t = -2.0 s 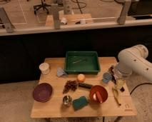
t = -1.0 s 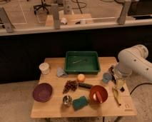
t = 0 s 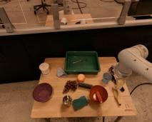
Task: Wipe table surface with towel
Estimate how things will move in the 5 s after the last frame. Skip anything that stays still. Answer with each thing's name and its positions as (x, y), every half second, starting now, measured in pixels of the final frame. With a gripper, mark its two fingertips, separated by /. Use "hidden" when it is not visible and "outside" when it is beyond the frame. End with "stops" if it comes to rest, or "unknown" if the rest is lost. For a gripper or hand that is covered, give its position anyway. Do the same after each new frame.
robot's right gripper: (117, 88)/(113, 71) (117, 88)/(112, 71) (98, 88)/(91, 71) (97, 88)/(91, 71) (97, 87)/(91, 71) (89, 80)/(83, 65) (76, 72)/(69, 59) (70, 73)/(63, 61) (67, 75)/(60, 63) (67, 75)/(60, 64) (65, 75)/(59, 64)

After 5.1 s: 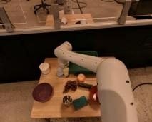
gray-blue towel: (62, 73) (62, 73) (62, 73) (62, 73) (62, 73) (62, 73) (62, 73) (62, 73) (61, 76) (60, 78) (58, 80)
robot's right gripper: (65, 76)/(58, 65) (64, 76)/(57, 66) (63, 77)/(56, 67) (63, 78)/(56, 68) (62, 79)/(56, 68) (62, 80)/(55, 69) (63, 80)/(56, 69) (62, 79)/(58, 72) (60, 75)/(59, 75) (60, 80)/(59, 79) (59, 80)/(59, 79)

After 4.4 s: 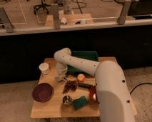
gray-blue towel: (61, 78) (58, 79) (55, 80) (54, 82) (58, 84) (63, 81) (60, 78) (57, 80) (56, 83) (59, 83) (63, 80)
robot's right gripper: (60, 79)/(59, 79) (60, 80)/(59, 79) (55, 81)/(54, 81) (53, 85)/(52, 84) (58, 87)/(58, 86) (62, 83)/(62, 82) (58, 79)/(58, 79) (54, 80)/(54, 80) (54, 85)/(54, 84) (61, 86)/(60, 85) (63, 82)/(63, 82)

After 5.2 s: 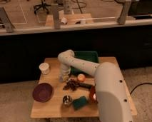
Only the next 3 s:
gray-blue towel: (65, 79) (63, 80) (61, 82) (60, 84) (62, 81) (60, 79) (55, 80)
robot's right gripper: (63, 80)/(63, 80) (57, 79)/(56, 79) (55, 83)/(54, 83) (58, 86)/(58, 85) (62, 84)/(61, 84) (59, 80)/(58, 80) (54, 81)/(53, 81)

